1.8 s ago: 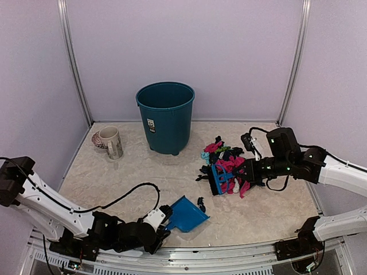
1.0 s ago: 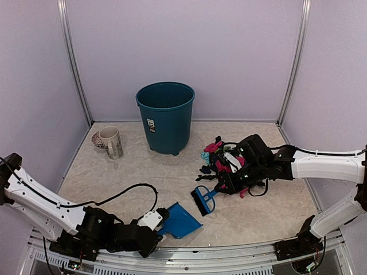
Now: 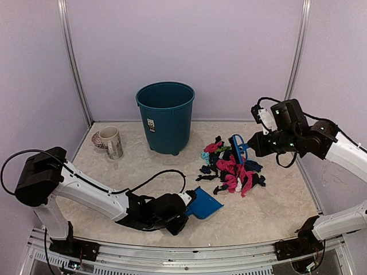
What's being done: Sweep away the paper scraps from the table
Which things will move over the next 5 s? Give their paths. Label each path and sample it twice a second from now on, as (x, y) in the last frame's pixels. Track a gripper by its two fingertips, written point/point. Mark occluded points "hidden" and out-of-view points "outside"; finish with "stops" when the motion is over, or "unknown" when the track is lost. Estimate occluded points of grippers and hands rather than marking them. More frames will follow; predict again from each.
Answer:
blue dustpan: (202, 204) (211, 201) (213, 199) (214, 198) (209, 197) (204, 195) (203, 186) (206, 175) (200, 189) (191, 212) (189, 228)
blue hand brush: (240, 149) (252, 154) (239, 163) (223, 167) (226, 169) (237, 165) (255, 152) (258, 156) (252, 169) (252, 177) (248, 186)
pile of coloured paper scraps: (229, 168) (229, 168) (227, 170) (223, 174) (220, 177) (218, 179) (219, 179) (222, 180) (220, 181) (219, 180) (217, 179)
robot's left gripper: (183, 216)/(186, 219) (194, 211)/(197, 214) (195, 209)/(198, 212) (195, 207)/(198, 210) (190, 209)/(193, 212) (186, 207)/(189, 209) (186, 199)/(190, 201) (187, 191)/(191, 193) (178, 205)/(182, 208) (162, 231)/(165, 235) (164, 240)/(167, 243)
robot's right gripper: (250, 143)/(251, 143) (261, 154)/(261, 154) (242, 158)/(242, 157) (228, 171)/(228, 171) (225, 175)/(225, 175) (244, 160)/(245, 160) (267, 149)/(268, 149) (267, 155)/(268, 155) (257, 168)/(258, 168) (259, 173)/(260, 173) (253, 180)/(253, 180)

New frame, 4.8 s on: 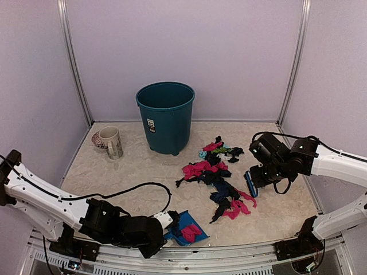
blue dustpan: (185, 229) (197, 226) (202, 213) (200, 208) (197, 197) (194, 186) (191, 174) (188, 144) (179, 108) (171, 93) (158, 80)
blue hand brush: (252, 183) (239, 193) (221, 199) (216, 192) (227, 184) (236, 180) (245, 177) (244, 177) stops
pile of coloured paper scraps: (217, 179) (217, 179) (210, 183) (208, 182) (208, 178) (208, 175) stops
robot's left gripper: (162, 239)/(165, 242) (175, 236)/(178, 240) (182, 224)/(185, 227) (182, 219)/(185, 222) (178, 210)/(182, 212) (175, 202)/(178, 204) (171, 189)/(175, 192) (169, 163)/(174, 166) (161, 126)/(166, 128) (151, 98)/(156, 99) (146, 95)/(150, 97)
robot's right gripper: (256, 177)/(257, 177) (242, 188)/(243, 187) (226, 193)/(227, 193) (224, 186)/(225, 185) (235, 178)/(236, 178) (247, 172)/(247, 171) (253, 173)/(254, 173) (253, 174)/(254, 174) (250, 173)/(251, 173) (247, 172)/(248, 172) (253, 173)/(253, 173)

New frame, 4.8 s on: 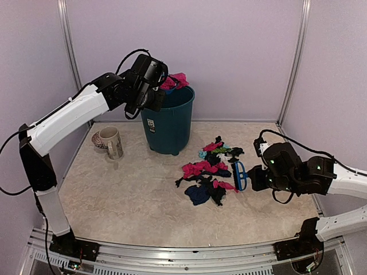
blue dustpan: (166, 85) (148, 74) (146, 70) (145, 65) (145, 62) (153, 70) (151, 103) (146, 132) (151, 149) (154, 160) (158, 176)
blue hand brush: (240, 176) (244, 176) (247, 174) (247, 174) (243, 173) (216, 171) (194, 173) (190, 173) (198, 172) (191, 184) (198, 188)
robot's left gripper: (151, 96)/(155, 98) (143, 93)/(146, 95) (138, 86)/(140, 90) (140, 87)/(142, 90) (135, 76)/(138, 79) (141, 91)/(146, 93) (127, 120)/(132, 121) (128, 151)/(132, 152) (135, 172)/(139, 174) (136, 176)/(140, 178) (140, 189)/(144, 191)
robot's right gripper: (250, 173)/(250, 173) (255, 174)/(256, 174) (258, 173)/(259, 173) (260, 173)/(260, 173) (257, 172)/(258, 172) (227, 168)/(227, 167) (187, 174)/(187, 174) (201, 167)/(201, 167) (220, 159)/(220, 159) (205, 177)/(205, 177) (208, 182)/(209, 182)

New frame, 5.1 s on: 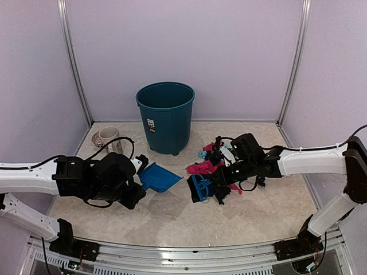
blue dustpan: (159, 178) (171, 193) (183, 199) (191, 196) (196, 196) (198, 198) (195, 199) (193, 200) (187, 197) (184, 194) (184, 193)
blue hand brush: (200, 187) (213, 177) (235, 164) (250, 167) (243, 175) (219, 176) (219, 163) (223, 146) (213, 152) (198, 169) (195, 177)
pile of coloured paper scraps: (214, 172) (216, 171) (217, 171) (217, 171) (217, 171) (205, 178) (202, 181) (200, 183) (197, 183) (194, 184) (192, 185)
robot's left gripper: (141, 192)/(144, 194) (153, 208)/(156, 210) (168, 209)/(171, 211) (174, 206)/(177, 208) (179, 208)/(182, 210) (180, 208)/(183, 211) (181, 208)/(184, 211) (175, 211)/(178, 213) (166, 208)/(169, 210) (168, 206)/(171, 208) (168, 204)/(171, 206)
robot's right gripper: (211, 179)/(212, 179) (226, 171)/(227, 170) (244, 155)/(245, 155) (258, 163)/(259, 162) (245, 173)/(245, 173) (219, 176)/(219, 176) (212, 177)/(213, 177) (229, 144)/(230, 144) (216, 149)/(217, 148) (201, 162)/(202, 162) (196, 179)/(196, 178)

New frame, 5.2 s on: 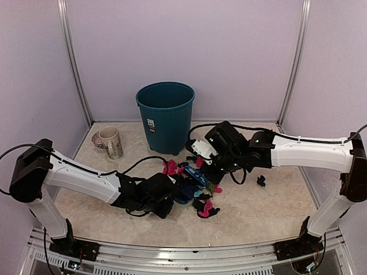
blue dustpan: (183, 192) (178, 182) (177, 160) (176, 126) (162, 93) (156, 82) (151, 74) (152, 73) (155, 67) (163, 66) (171, 66)
blue hand brush: (197, 176) (213, 162) (227, 160) (230, 162) (229, 162) (230, 163) (231, 164) (232, 165) (230, 165) stops
pile of coloured paper scraps: (192, 185) (194, 181) (195, 174) stops
robot's left gripper: (166, 203)/(169, 205) (162, 194)/(165, 196) (160, 178)/(164, 180) (157, 145)/(161, 147) (144, 106)/(148, 107) (144, 103)/(147, 105) (140, 90)/(143, 93) (142, 89)/(144, 92) (142, 84)/(144, 87) (148, 91)/(150, 95) (152, 81)/(155, 84)
robot's right gripper: (201, 171)/(202, 171) (220, 154)/(220, 154) (237, 159)/(238, 158) (236, 159)/(237, 159) (235, 160)/(235, 159) (236, 162)/(237, 161) (238, 163)/(239, 163) (241, 162)/(241, 162) (240, 164)/(240, 163) stops

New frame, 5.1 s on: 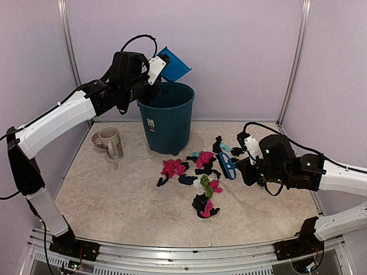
blue dustpan: (173, 66) (167, 64) (178, 61) (172, 49) (172, 51) (164, 53) (151, 58) (143, 102) (151, 162) (162, 198) (171, 215)
blue hand brush: (228, 166) (227, 167) (227, 167) (227, 167) (227, 168) (228, 165) (227, 162) (220, 167) (227, 168) (229, 166) (229, 166)
robot's left gripper: (152, 80)/(156, 83) (150, 78)/(153, 78) (167, 85)/(167, 83) (162, 66)/(160, 63) (167, 69)/(166, 66) (162, 82)/(162, 79) (141, 73)/(143, 71) (127, 116)/(131, 116) (134, 177)/(138, 179) (143, 214)/(147, 216) (155, 230)/(158, 232)

